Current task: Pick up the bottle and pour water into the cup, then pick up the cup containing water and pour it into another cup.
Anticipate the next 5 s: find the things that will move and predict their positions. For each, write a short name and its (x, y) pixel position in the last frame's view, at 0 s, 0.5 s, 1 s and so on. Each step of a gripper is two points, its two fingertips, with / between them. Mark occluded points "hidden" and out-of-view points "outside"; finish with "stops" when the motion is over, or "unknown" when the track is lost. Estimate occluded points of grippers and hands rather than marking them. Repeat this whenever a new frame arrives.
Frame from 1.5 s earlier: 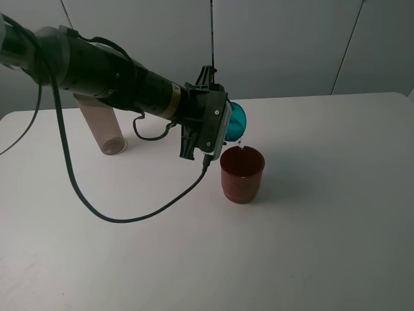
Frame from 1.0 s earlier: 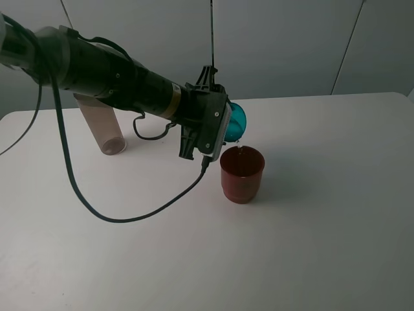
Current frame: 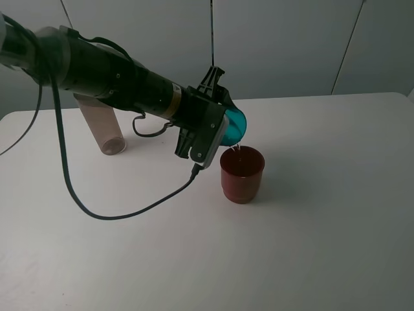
teal translucent cup: (229, 124) (228, 125) (227, 125) (230, 127) (232, 130) (234, 131) (237, 128) (240, 125) (242, 121) (243, 105) (232, 83)
black robot gripper: (236, 109)/(221, 140) (237, 110)/(219, 139) (239, 111)/(217, 137) (243, 114)/(219, 138) (247, 116)/(220, 139) (251, 117)/(222, 139) (255, 114)/(225, 135) (258, 112)/(228, 131) (259, 108)/(232, 129) (246, 88)/(240, 123) (224, 71)/(241, 105)

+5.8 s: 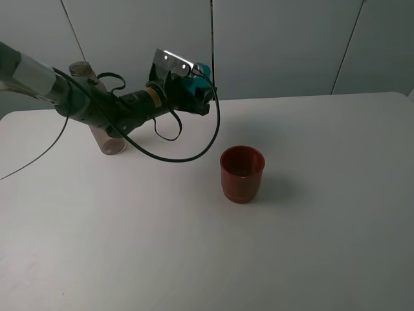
teal translucent cup: (197, 83) (198, 109) (197, 115) (196, 121) (193, 120) stops
black robot gripper: (192, 82)/(217, 90) (192, 106)/(217, 113) (192, 111)/(217, 117) (191, 115)/(217, 122) (181, 51)/(203, 60) (175, 8)/(193, 19) outside outside outside outside outside

